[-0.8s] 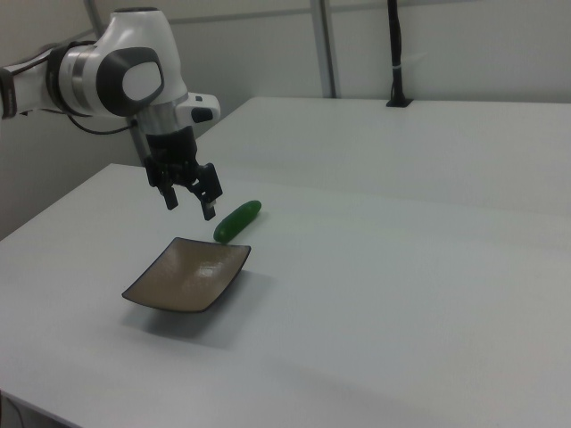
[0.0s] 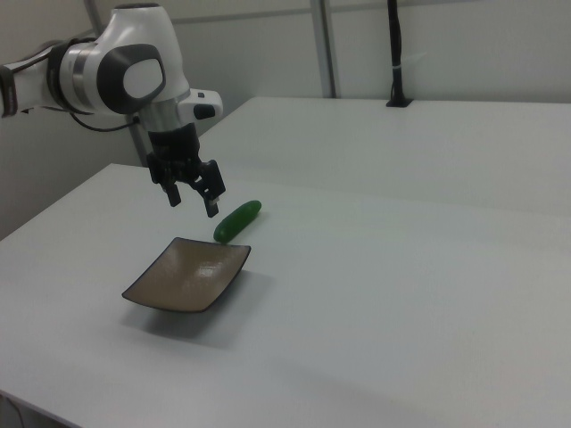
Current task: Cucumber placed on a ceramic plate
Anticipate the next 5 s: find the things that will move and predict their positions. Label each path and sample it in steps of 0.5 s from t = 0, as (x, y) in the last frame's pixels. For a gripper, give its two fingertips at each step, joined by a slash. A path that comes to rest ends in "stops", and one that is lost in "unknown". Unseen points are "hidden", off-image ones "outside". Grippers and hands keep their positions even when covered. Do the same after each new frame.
green cucumber: (237, 221) (237, 221) (237, 221) (237, 221) (237, 221) (240, 222) (242, 223) (245, 224) (247, 215) (246, 201) (236, 192)
gripper: (213, 214)/(179, 204) (213, 214)/(179, 204) (216, 214)/(184, 204) (240, 181)/(217, 164) (243, 200)/(222, 182) (249, 223)/(228, 207) (248, 229)/(228, 213) (247, 238)/(232, 225) (247, 232)/(238, 225) (253, 208)/(244, 200) (237, 199)/(228, 192)

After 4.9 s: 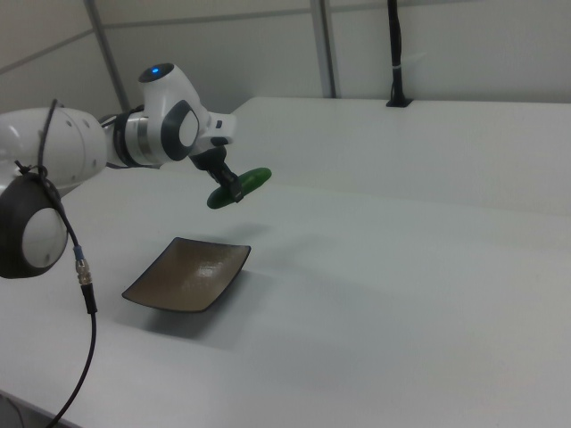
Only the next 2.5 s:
green cucumber: (239, 187) (223, 214) (206, 241) (198, 258) (194, 270) (194, 273)
gripper: (240, 199)/(231, 191) (220, 213)/(209, 206) (200, 243)/(188, 238) (203, 241)/(178, 232) (191, 226)/(159, 224) (200, 214)/(167, 206)

